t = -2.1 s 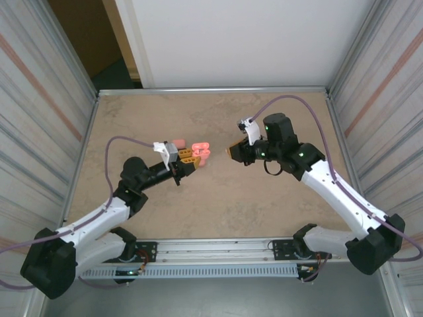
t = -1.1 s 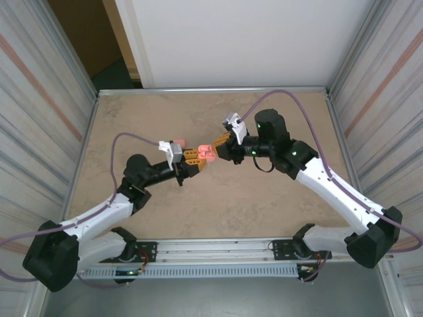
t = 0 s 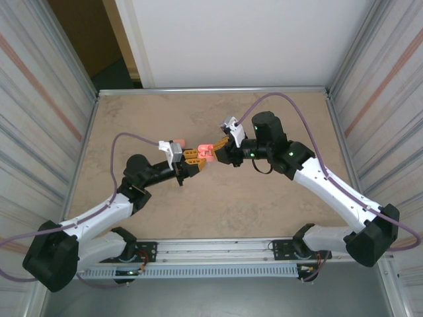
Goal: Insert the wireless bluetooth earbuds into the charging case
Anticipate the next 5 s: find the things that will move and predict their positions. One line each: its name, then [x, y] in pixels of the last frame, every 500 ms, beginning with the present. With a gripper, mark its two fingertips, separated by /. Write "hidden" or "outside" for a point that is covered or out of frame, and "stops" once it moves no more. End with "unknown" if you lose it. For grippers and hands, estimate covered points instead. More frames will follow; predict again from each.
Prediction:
pink earbud charging case: [206, 153] [206, 152] [206, 151] [208, 151] [210, 150] [209, 151] [209, 153] [209, 154] [209, 156] [210, 162] [212, 168]
robot's left gripper: [204, 156]/[205, 160] [203, 155]/[205, 160] [204, 154]/[205, 158] [205, 154]/[207, 158] [207, 155]/[208, 159] [207, 155]/[208, 159] [207, 155]/[208, 159] [207, 155]/[208, 159] [206, 157]/[208, 160] [208, 165]/[210, 168] [210, 172]/[213, 173]
robot's right gripper: [212, 151]/[214, 148] [213, 151]/[217, 144] [219, 148]/[231, 136] [214, 152]/[222, 142] [209, 154]/[215, 142] [209, 155]/[213, 144] [211, 156]/[213, 145] [212, 156]/[215, 145] [228, 145]/[236, 136] [243, 138]/[254, 132] [246, 137]/[259, 134]

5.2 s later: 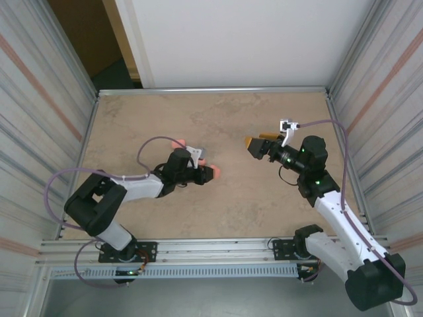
pink earbud charging case: [213, 171] [214, 174] [217, 177] stops
robot's left gripper: [212, 173]/[214, 173] [213, 176]/[216, 176] [212, 176]/[218, 176] [208, 172]/[216, 173] [190, 154]/[201, 156] [158, 145]/[174, 146] [137, 146]/[161, 146] [127, 150]/[152, 148] [120, 154]/[145, 152] [113, 159]/[137, 154] [117, 152]/[141, 150]
robot's right gripper: [247, 138]/[260, 135] [247, 141]/[261, 138] [248, 143]/[262, 140] [250, 142]/[265, 139] [263, 136]/[281, 136] [287, 140]/[306, 147] [288, 152]/[310, 156] [286, 154]/[308, 158] [284, 153]/[305, 156] [283, 143]/[304, 146] [283, 145]/[304, 147]

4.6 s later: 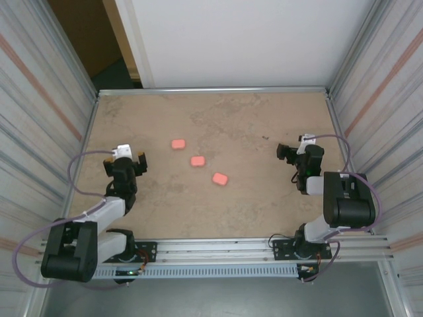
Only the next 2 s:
robot's left gripper: [113, 158]/[138, 154] [120, 152]/[144, 151] [126, 152]/[149, 152] [125, 145]/[148, 145] [127, 148]/[149, 148]

